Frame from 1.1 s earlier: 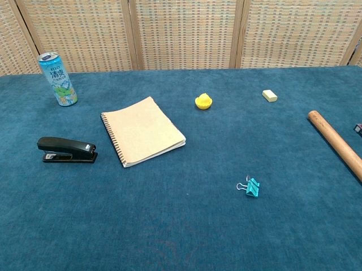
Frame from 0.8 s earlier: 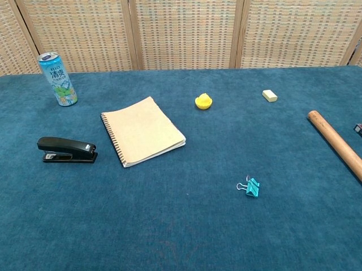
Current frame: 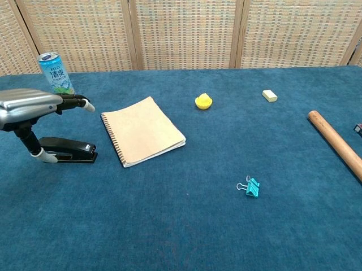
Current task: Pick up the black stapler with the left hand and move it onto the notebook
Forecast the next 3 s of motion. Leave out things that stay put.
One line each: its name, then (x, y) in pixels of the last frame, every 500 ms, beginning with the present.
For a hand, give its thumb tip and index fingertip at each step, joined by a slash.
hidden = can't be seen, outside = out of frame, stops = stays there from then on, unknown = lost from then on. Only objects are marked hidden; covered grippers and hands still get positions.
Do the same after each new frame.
black stapler: (68, 150) (68, 147) (78, 129) (105, 91) (112, 89) (125, 106) (134, 121)
robot hand: (55, 160)/(93, 110) (74, 161)/(91, 136) (83, 134)/(90, 117) (98, 92)/(105, 77) (110, 93)/(118, 80) (121, 109)/(141, 86) (127, 117)/(170, 72)

